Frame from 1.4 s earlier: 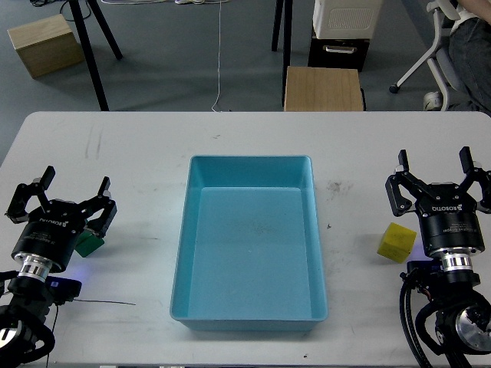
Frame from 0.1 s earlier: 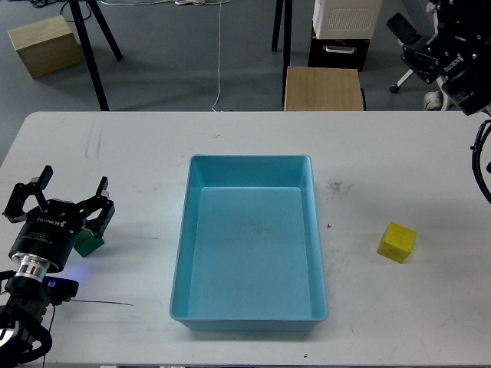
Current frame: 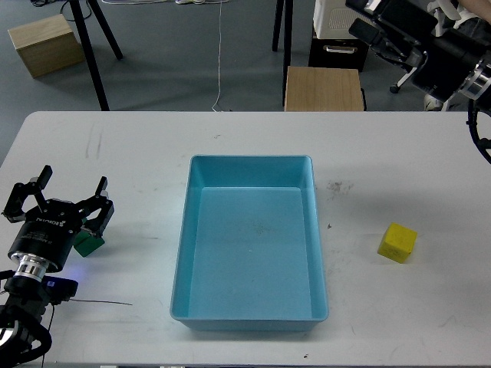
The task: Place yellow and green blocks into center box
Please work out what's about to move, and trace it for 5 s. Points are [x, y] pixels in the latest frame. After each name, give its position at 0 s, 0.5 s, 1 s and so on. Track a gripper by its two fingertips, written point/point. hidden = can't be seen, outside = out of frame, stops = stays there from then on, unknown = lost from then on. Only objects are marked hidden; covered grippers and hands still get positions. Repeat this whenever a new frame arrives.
yellow block: [397, 242] [397, 242] [397, 242] [397, 242] [396, 243] [395, 244] [383, 238] [301, 214] [254, 207] [266, 222] [262, 231]
robot's left gripper: [56, 170]/[106, 180] [54, 169]/[105, 180] [54, 168]/[105, 179] [54, 168]/[105, 178] [54, 168]/[105, 178] [53, 168]/[104, 179] [53, 168]/[103, 179] [48, 166]/[100, 177] [37, 162]/[90, 172] stops
robot's right gripper: outside/[351, 24] [363, 127]/[387, 91] [402, 236]/[417, 198] [397, 247]/[411, 213] [386, 265]/[398, 231] [380, 262]/[388, 238] [390, 237]/[391, 233] [284, 149]/[285, 143] [238, 222]/[237, 215] [261, 230]/[260, 220] [255, 247]/[257, 207]

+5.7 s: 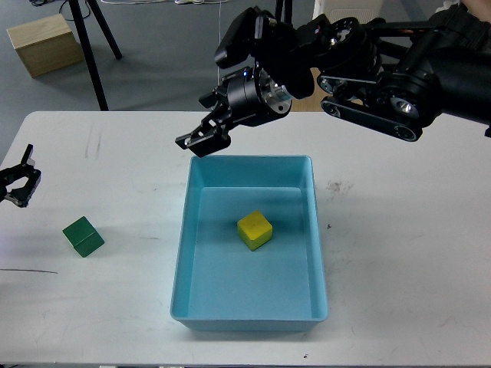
green block: [84, 237] [84, 237] [84, 237] [84, 237] [84, 237] [84, 237] [84, 237] [87, 231] [101, 192] [189, 142] [255, 186]
robot's left gripper: outside/[38, 152] outside outside [42, 102]/[3, 83] [86, 198]/[57, 166] [86, 236]/[63, 202] [97, 245]/[79, 217] [96, 234]/[90, 225] [96, 184]/[92, 179] [204, 136]/[201, 129] [262, 186]/[260, 178]
robot's right gripper: [187, 152]/[206, 114] outside outside outside outside/[472, 79] outside/[477, 102] outside/[476, 110] outside/[485, 106] outside outside outside

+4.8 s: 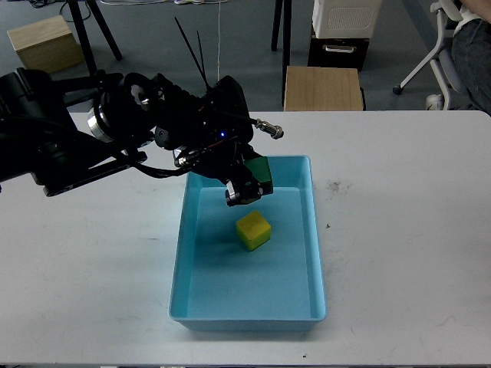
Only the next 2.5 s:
green block: [255, 177] [256, 205] [262, 219] stops
robot's left gripper: [267, 172]/[265, 164] [267, 204]/[265, 196] [274, 229]/[266, 198] [299, 198]/[278, 161] [247, 77]/[228, 84] [55, 58]/[105, 92]
robot's right gripper: outside outside outside outside outside/[435, 27] [431, 21]/[376, 57]

